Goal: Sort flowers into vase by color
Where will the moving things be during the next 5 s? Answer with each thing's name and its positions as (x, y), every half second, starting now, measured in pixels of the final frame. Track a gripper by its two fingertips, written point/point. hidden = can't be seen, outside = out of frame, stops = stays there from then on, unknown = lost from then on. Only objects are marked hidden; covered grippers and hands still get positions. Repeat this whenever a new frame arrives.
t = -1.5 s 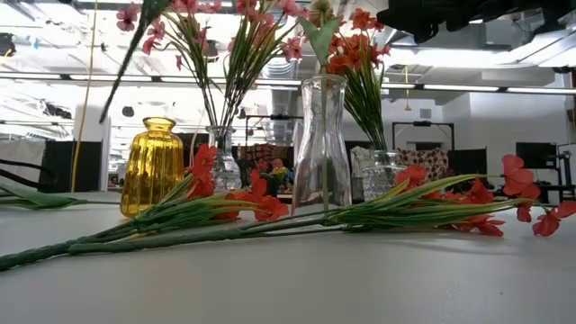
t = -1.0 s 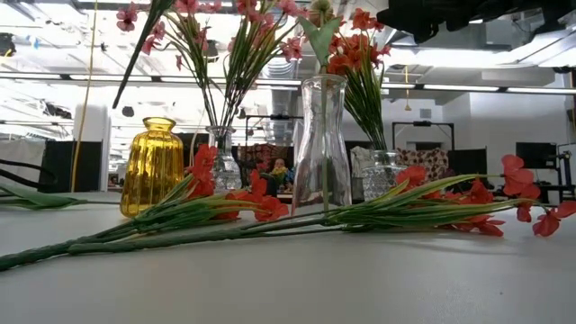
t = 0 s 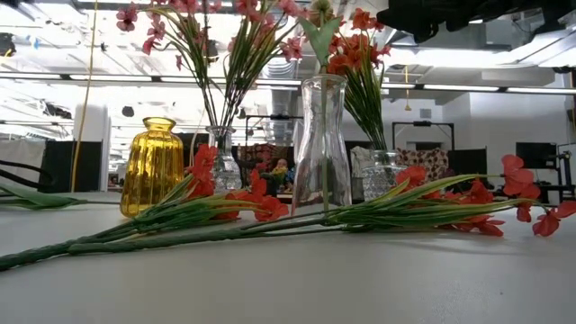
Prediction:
red flower bunch: (206, 22) (191, 27) (176, 31) (173, 64) (191, 79) stops
red flower bunch: (171, 213) (171, 213) (171, 213) (171, 213) (171, 213) (171, 213) (171, 213) (171, 213) (171, 213) (171, 213) (177, 196)
robot's left gripper: outside outside outside (175, 15)/outside outside outside outside (203, 28)/outside (168, 148)/(184, 128) (166, 207)/(188, 194) (176, 228)/(193, 219)

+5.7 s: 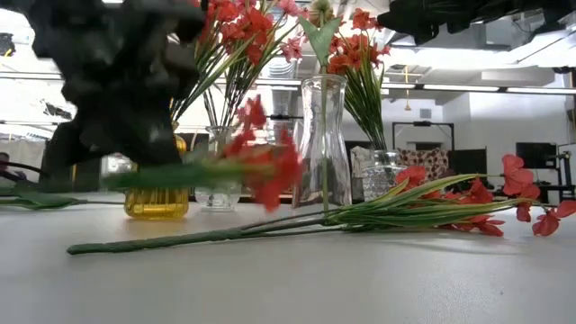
red flower bunch: (184, 171) (180, 99) (176, 27) (179, 21) (185, 22) (197, 22) (202, 22) (206, 24) (211, 25) stops
robot's left gripper: (191, 183)/(191, 183) (212, 37)/(212, 37) outside outside (193, 4)/(193, 4) (212, 6)/(212, 6) (212, 4)/(212, 4) (213, 5)/(213, 5) (212, 9)/(220, 5) (213, 8)/(218, 6) (213, 2)/(213, 2)

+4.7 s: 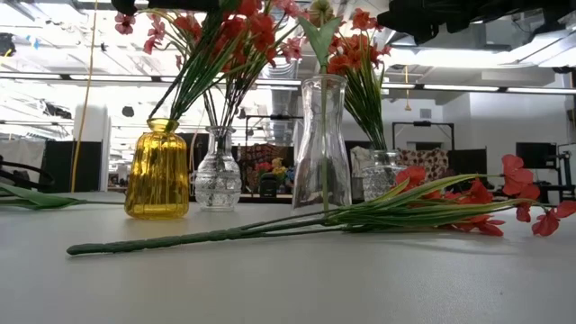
red flower bunch: (211, 25) (211, 20) (218, 25) (220, 22) (223, 25) (252, 27) stops
robot's left gripper: (214, 7)/(216, 6) (212, 2)/(212, 2) (210, 22)/(210, 22) (219, 4)/(219, 4) (221, 11)/(221, 11) outside outside outside outside outside outside
robot's right gripper: (390, 10)/(378, 23) (390, 9)/(378, 23) (390, 9)/(378, 23) (390, 9)/(378, 23) (388, 1)/(377, 16) outside/(371, 0) outside outside outside outside outside

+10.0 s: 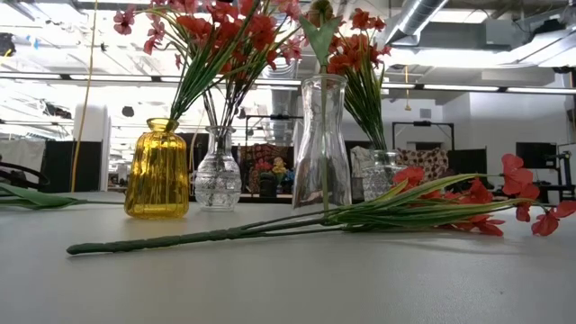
red flower bunch: (245, 22) (245, 22) (229, 18) (169, 20) (190, 21) (203, 26) (202, 38) (197, 54) (196, 59) stops
robot's left gripper: outside outside outside outside (209, 4)/(209, 4) (202, 36)/(202, 35) (199, 37)/(202, 31) (184, 9)/(189, 0) outside outside outside

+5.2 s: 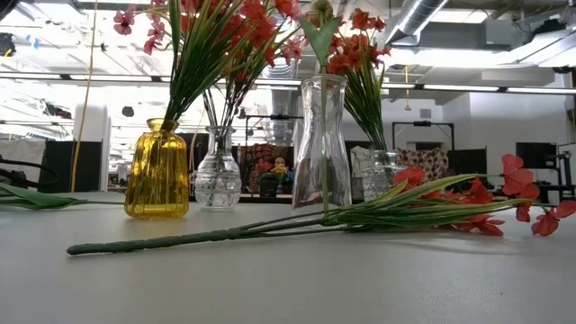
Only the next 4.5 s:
red flower bunch: hidden hidden hidden hidden (4, 212) (25, 179) (46, 146) (68, 113) (82, 40) hidden
robot's left gripper: outside outside outside outside outside outside (7, 209)/(10, 208) (67, 122)/(69, 121) (117, 45)/(117, 44) outside

